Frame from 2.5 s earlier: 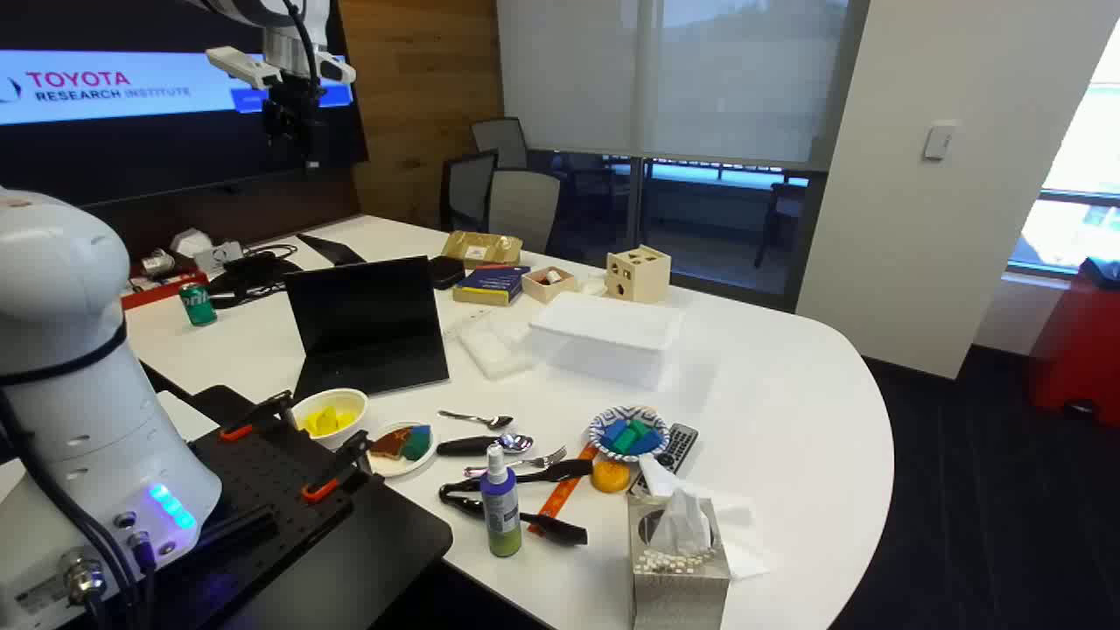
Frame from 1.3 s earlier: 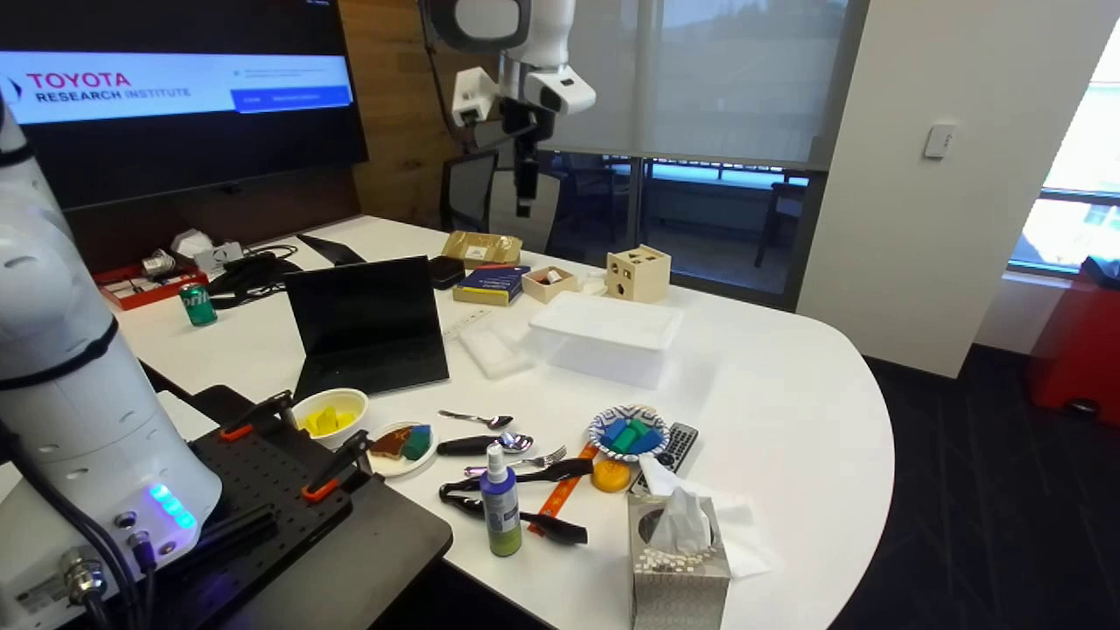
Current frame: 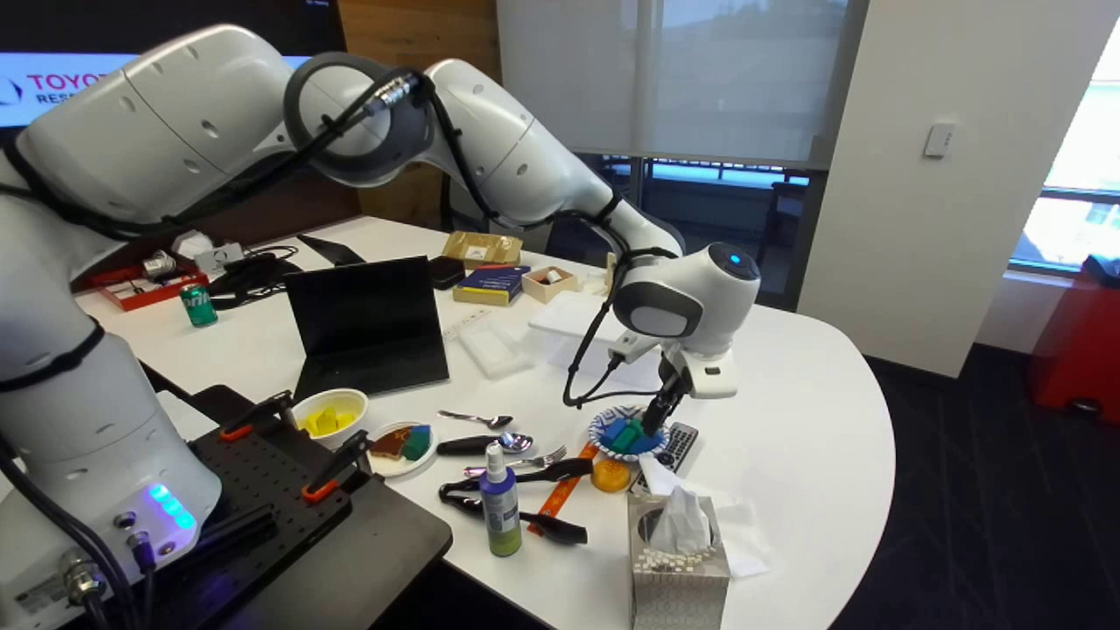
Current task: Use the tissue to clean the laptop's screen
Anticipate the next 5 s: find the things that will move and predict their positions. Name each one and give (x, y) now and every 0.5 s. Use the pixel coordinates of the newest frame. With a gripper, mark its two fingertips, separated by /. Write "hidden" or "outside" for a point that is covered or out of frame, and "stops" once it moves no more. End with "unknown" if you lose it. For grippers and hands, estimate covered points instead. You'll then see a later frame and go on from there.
white tissue: (714, 520) (714, 520) (715, 521) (716, 523) (711, 520) (722, 520) (639, 450) (549, 376) (489, 341) (454, 339) (418, 338)
gripper: (652, 434)/(674, 402) (659, 465)/(690, 439) (645, 491)/(679, 471) (645, 501)/(671, 488) (650, 500)/(655, 497) (672, 479)/(672, 479) (628, 379)/(628, 379) (532, 321)/(532, 321) (440, 286)/(440, 286) (434, 289)/(434, 288) (386, 308)/(386, 307)

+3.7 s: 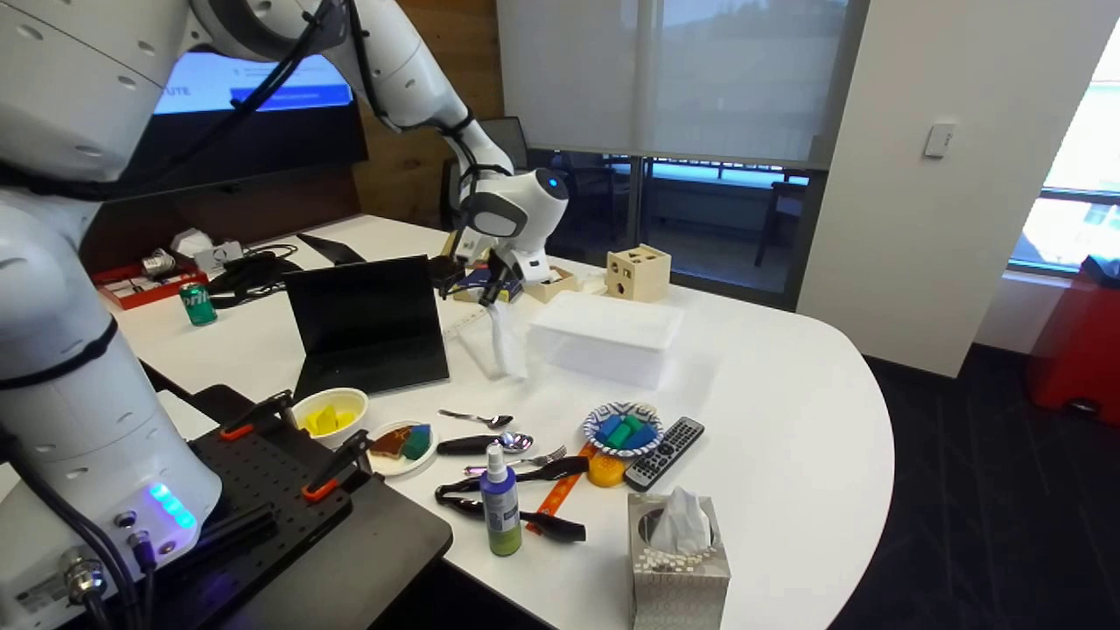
white tissue: (507, 341) (472, 340) (437, 339) (402, 338) (369, 336) (360, 332) (392, 315) (418, 317) (398, 328) (369, 335) (353, 331)
gripper: (483, 305)/(484, 305) (439, 283)/(439, 283) (411, 299)/(411, 298) (372, 309)/(372, 309) (342, 305)/(342, 305) (334, 300)/(334, 300) (377, 281)/(377, 280) (399, 289)/(399, 289) (364, 307)/(364, 307) (334, 312)/(333, 312) (325, 302)/(325, 302)

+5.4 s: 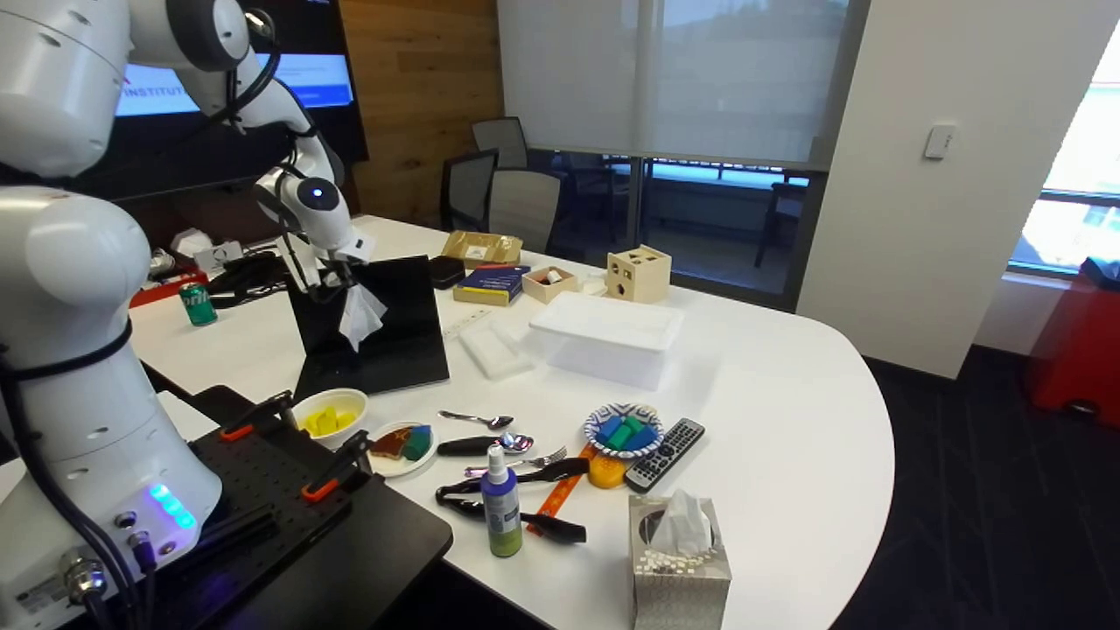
white tissue: (361, 315) (385, 318) (410, 322) (383, 331) (404, 306) (436, 307) (467, 319) (496, 331) stops
gripper: (347, 283)/(346, 283) (400, 273)/(400, 272) (390, 297)/(389, 297) (353, 307)/(353, 306) (378, 280)/(377, 280) (457, 268)/(457, 267) (482, 300)/(482, 296) (464, 307)/(467, 287) (432, 297)/(436, 271) (392, 269)/(385, 246) (365, 260)/(347, 240)

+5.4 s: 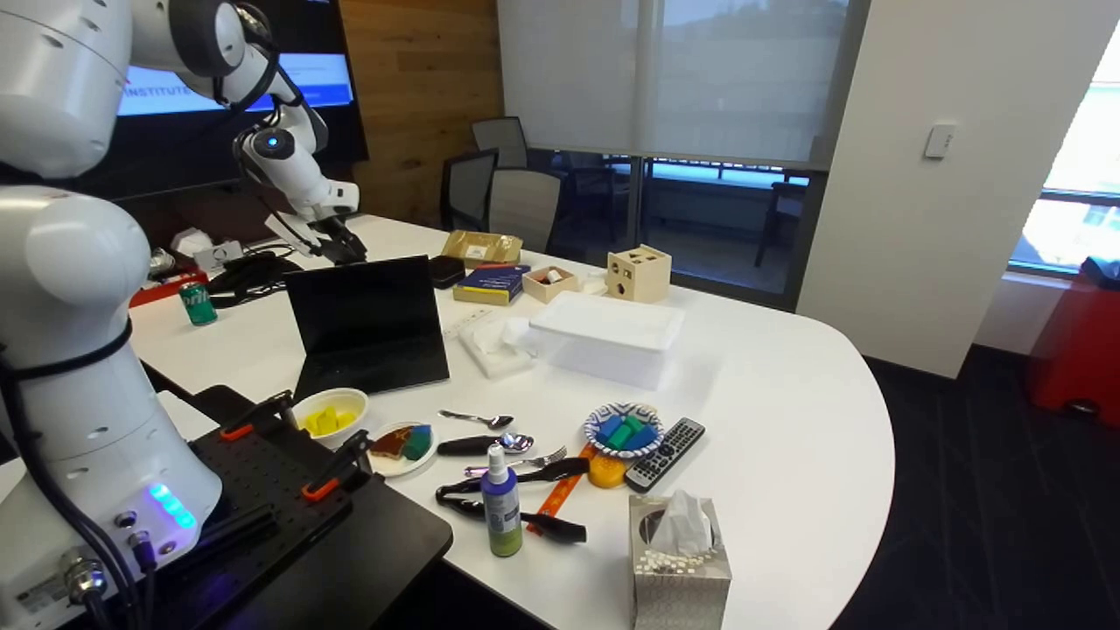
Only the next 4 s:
black and silver laptop: (367, 331) (367, 331) (367, 331) (367, 331) (366, 333) (366, 343) (369, 366) stops
gripper: (362, 259)/(339, 243) (365, 250)/(338, 237) (370, 266)/(342, 256) (373, 283)/(347, 272) (375, 299)/(354, 286) (373, 323)/(358, 307) (371, 374)/(360, 357) (341, 440)/(335, 421) (335, 434)/(329, 415)

